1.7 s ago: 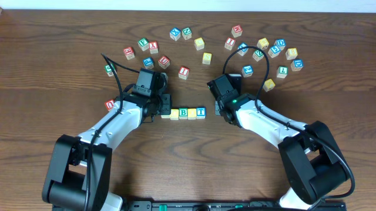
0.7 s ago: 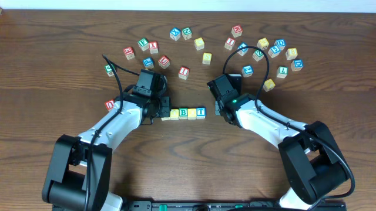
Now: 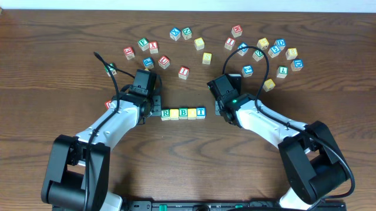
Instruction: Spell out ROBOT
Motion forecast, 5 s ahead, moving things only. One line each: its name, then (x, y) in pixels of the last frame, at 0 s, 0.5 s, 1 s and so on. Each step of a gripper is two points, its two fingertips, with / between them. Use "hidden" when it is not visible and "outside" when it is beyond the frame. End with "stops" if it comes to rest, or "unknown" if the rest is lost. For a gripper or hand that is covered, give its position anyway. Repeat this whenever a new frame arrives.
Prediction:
robot's left gripper: (150, 105)/(151, 105) (152, 108)/(153, 108) (156, 108)/(157, 108) (158, 110)/(158, 110) (158, 110)/(159, 110) (161, 110)/(162, 110) (148, 108)/(149, 108) (125, 104)/(126, 104) (113, 95)/(129, 93) stops
robot's right gripper: (232, 102)/(232, 102) (232, 102)/(232, 102) (232, 102)/(232, 102) (232, 102)/(232, 102) (232, 102)/(232, 102) (232, 102)/(232, 102) (232, 102)/(232, 102) (231, 101)/(231, 101) (231, 101)/(231, 101) (226, 99)/(226, 99) (213, 92)/(213, 92)

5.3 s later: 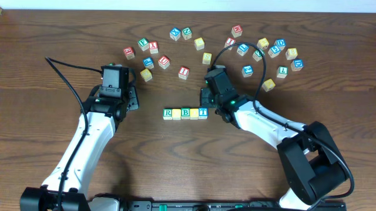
robot's right gripper: (208, 92)/(208, 92) (194, 97)/(194, 97) (189, 100)/(189, 100) (185, 103)/(185, 103) (186, 103)/(186, 103) (185, 106)/(185, 106) stops

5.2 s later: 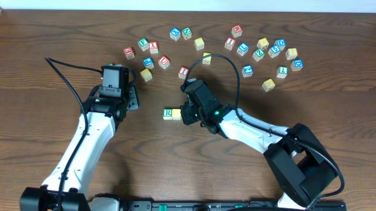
robot's right gripper: (185, 108)/(185, 108) (185, 109)/(185, 109) (185, 109)/(185, 109) (186, 109)/(186, 109) (186, 107)/(186, 107) (186, 106)/(186, 106) (185, 105)/(185, 105) (186, 106)/(186, 106) (186, 102)/(186, 102) (192, 90)/(213, 82) (215, 76)/(246, 67)

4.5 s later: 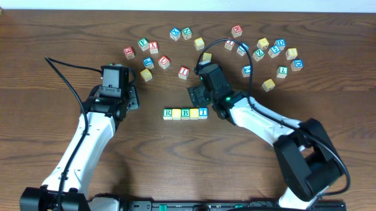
robot's left gripper: (111, 97)/(130, 94) (111, 97)/(130, 94) (111, 97)/(130, 94) (111, 97)/(130, 94) (111, 97)/(130, 94) (111, 97)/(129, 94) (110, 98)/(129, 95) (104, 69)/(124, 64) (68, 79)/(90, 71) (71, 111)/(92, 105) (86, 123)/(106, 117)
robot's right gripper: (192, 90)/(213, 82) (215, 76)/(246, 67) (236, 80)/(270, 72) stops

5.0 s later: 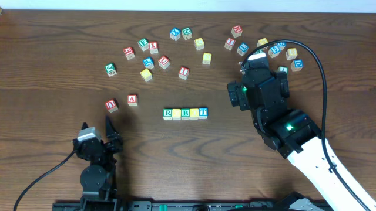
robot's right gripper: (237, 81)/(271, 73) (237, 81)/(271, 73) (237, 81)/(271, 73) (237, 82)/(271, 75) (246, 60)/(283, 57) (270, 88)/(307, 85) (270, 108)/(304, 104) (264, 123)/(295, 119) stops

